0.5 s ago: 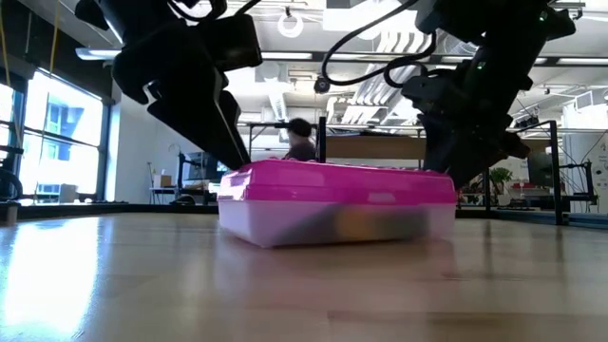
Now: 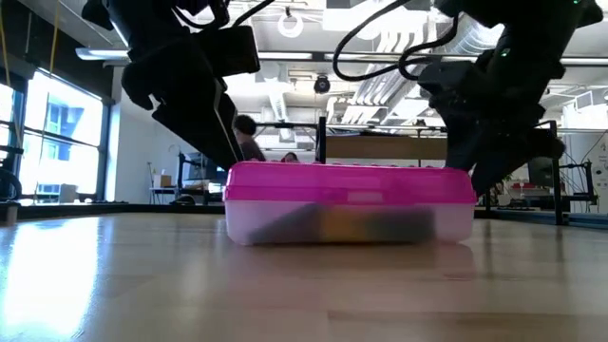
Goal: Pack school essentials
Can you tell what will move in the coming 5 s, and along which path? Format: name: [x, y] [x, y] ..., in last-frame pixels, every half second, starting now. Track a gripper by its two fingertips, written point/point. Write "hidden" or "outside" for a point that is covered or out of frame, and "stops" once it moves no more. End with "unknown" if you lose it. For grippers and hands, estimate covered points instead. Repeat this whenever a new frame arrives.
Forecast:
robot's left gripper: [245, 168]/[238, 170] [243, 161]/[240, 164] [240, 162]/[235, 163] [239, 143]/[229, 135] [232, 48]/[215, 14] [227, 55]/[204, 11] [196, 82]/[164, 40] [166, 68]/[127, 25] [151, 71]/[107, 32] [147, 48]/[101, 9] [151, 65]/[115, 39]
robot's right gripper: [442, 188]/[461, 198] [444, 186]/[464, 197] [440, 185]/[460, 196] [430, 145]/[446, 160] [386, 17]/[387, 38] outside [463, 31]/[453, 45] [484, 41]/[475, 54] [487, 51]/[479, 65] [489, 71]/[482, 82] [487, 78]/[482, 91]

